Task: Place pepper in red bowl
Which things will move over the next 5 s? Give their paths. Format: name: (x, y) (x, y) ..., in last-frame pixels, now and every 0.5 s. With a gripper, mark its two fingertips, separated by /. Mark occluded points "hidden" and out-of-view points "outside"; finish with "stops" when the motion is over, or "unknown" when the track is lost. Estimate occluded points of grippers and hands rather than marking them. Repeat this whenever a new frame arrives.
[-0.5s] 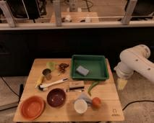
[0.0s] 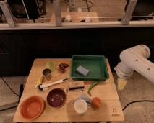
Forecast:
robot's right gripper: (120, 89)/(116, 72) (120, 89)/(116, 72) (120, 89)/(116, 72) (117, 93)/(110, 75) (115, 95)/(108, 77) (111, 96)/(103, 79) (108, 99)/(100, 81) (106, 101)/(98, 84) (105, 106)/(96, 88) (105, 104)/(96, 88) (107, 102)/(95, 88)

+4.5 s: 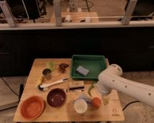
green chili pepper: (92, 87) (93, 87) (93, 88) (94, 88) (94, 88) (95, 89) (95, 89) (96, 90) (96, 90) (97, 91) (97, 91)
robot's right gripper: (105, 104)/(96, 88) (107, 102)/(95, 88) (107, 100)/(93, 88) (104, 98)/(91, 86) (101, 96)/(89, 85) (101, 98)/(90, 87) (98, 96)/(91, 90) (100, 98)/(91, 88) (99, 97)/(93, 91) (99, 97)/(94, 91) (97, 95)/(97, 94)

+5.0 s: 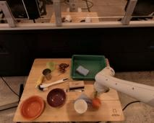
green chili pepper: (97, 91) (94, 91) (91, 90) (87, 90) (84, 90) (80, 89) (77, 89) (74, 89) (70, 88) (67, 88) (64, 88)
robot's right gripper: (97, 95)/(97, 94) (100, 92)/(99, 91) (100, 90)/(99, 89) (99, 89)/(98, 88) (95, 88)/(94, 87) (93, 88)/(91, 87) (87, 88)/(86, 88) (80, 88)/(79, 87) (75, 89)/(74, 88) (69, 90)/(68, 89) (64, 90)/(62, 90)

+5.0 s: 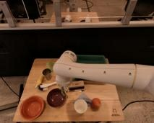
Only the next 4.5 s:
green chili pepper: (64, 88) (60, 89) (57, 90) (54, 91) (51, 93) (47, 94) (44, 95) (41, 96) (37, 98) (34, 99)
robot's right gripper: (64, 90)/(62, 90) (56, 92)/(54, 91) (50, 93)/(49, 93) (48, 95)/(46, 95) (45, 97)/(43, 97) (41, 97)/(40, 97) (39, 98)/(38, 98) (39, 99)/(36, 99) (38, 99)/(36, 98) (35, 101)/(33, 101)

